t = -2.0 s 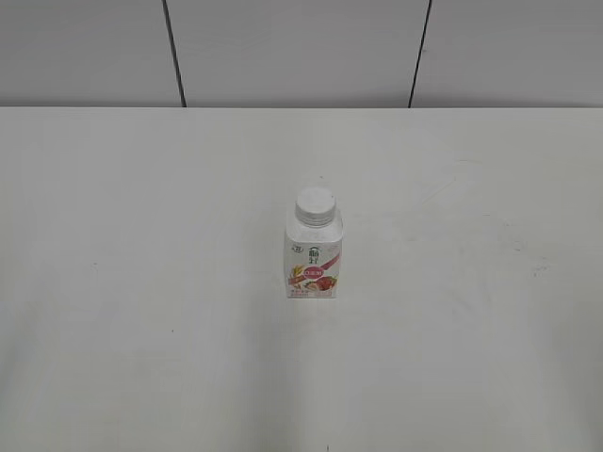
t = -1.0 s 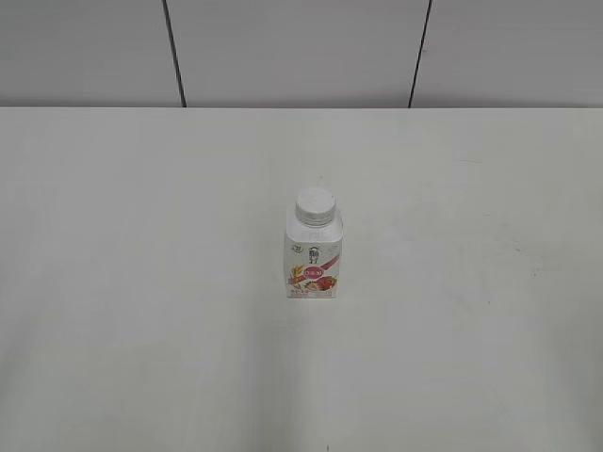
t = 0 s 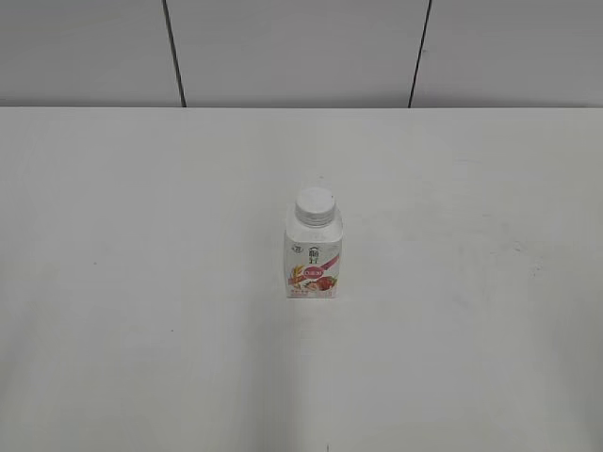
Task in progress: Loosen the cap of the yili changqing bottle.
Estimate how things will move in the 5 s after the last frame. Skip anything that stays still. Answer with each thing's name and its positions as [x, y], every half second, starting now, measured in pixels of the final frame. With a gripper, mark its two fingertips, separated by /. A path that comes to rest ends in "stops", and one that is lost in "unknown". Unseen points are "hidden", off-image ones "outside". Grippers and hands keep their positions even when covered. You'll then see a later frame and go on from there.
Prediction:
robot's left gripper: outside outside outside outside outside [53, 97]/[95, 108] [158, 177]/[177, 209] [174, 174]/[192, 208] [205, 200]/[217, 240] [280, 203]/[290, 245] [312, 212]/[322, 253]

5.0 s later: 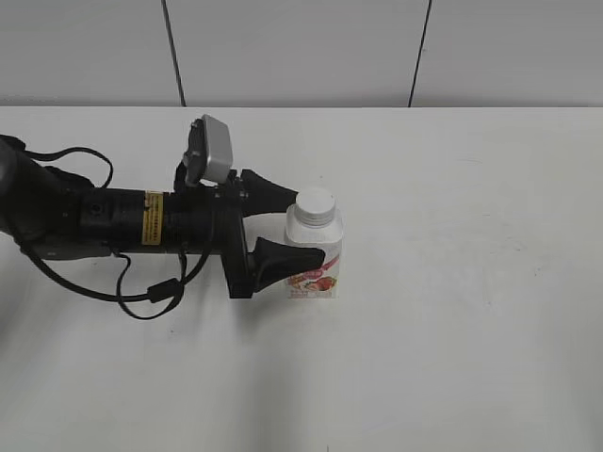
robot's right gripper: outside outside outside outside outside outside outside [472, 154]/[513, 137] [361, 152]/[406, 145] [316, 180]/[361, 174] [304, 188]/[349, 179]

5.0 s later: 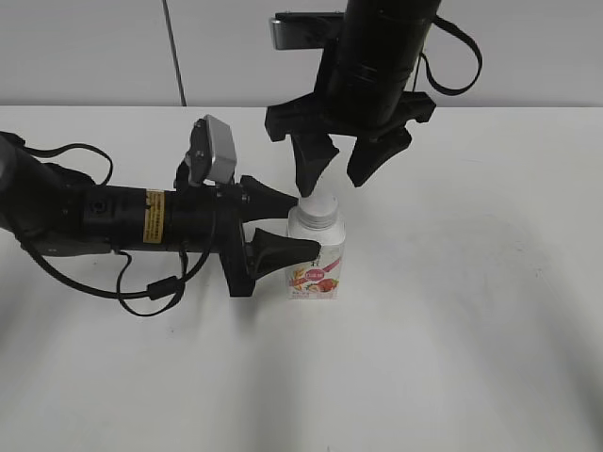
white bottle cap: [318, 205] [318, 205] [318, 205] [318, 205] [318, 205] [324, 191] [333, 162] [343, 134] [397, 122] [459, 152] [486, 221]
robot's right gripper: [304, 188]/[349, 179] [304, 190]/[348, 180] [295, 202]/[336, 188] [301, 210]/[335, 198] [309, 216]/[324, 193] [317, 211]/[313, 184] [314, 168]/[311, 138] [326, 134]/[355, 116] [374, 113]/[407, 107] [462, 149]/[494, 144] [480, 224]/[510, 219]

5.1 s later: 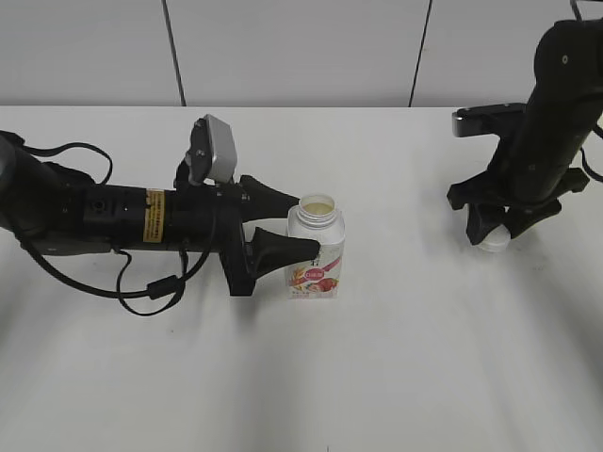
white bottle cap: [493, 237] [482, 237] [476, 248] stops
robot's left gripper: [309, 221]/[317, 251] [309, 221]/[317, 251] [309, 221]/[317, 251] [302, 231]/[310, 275] [261, 204]/[267, 244] [185, 85]/[211, 121] [68, 26]/[113, 60] outside/[20, 117] outside outside outside
robot's right gripper: [476, 237]/[507, 232] [466, 236]/[496, 233] [459, 237]/[503, 233] [458, 237]/[503, 233] [464, 248]/[508, 243] [481, 219]/[527, 210] [505, 165]/[555, 152] [541, 148]/[594, 132] [590, 184]/outside outside outside

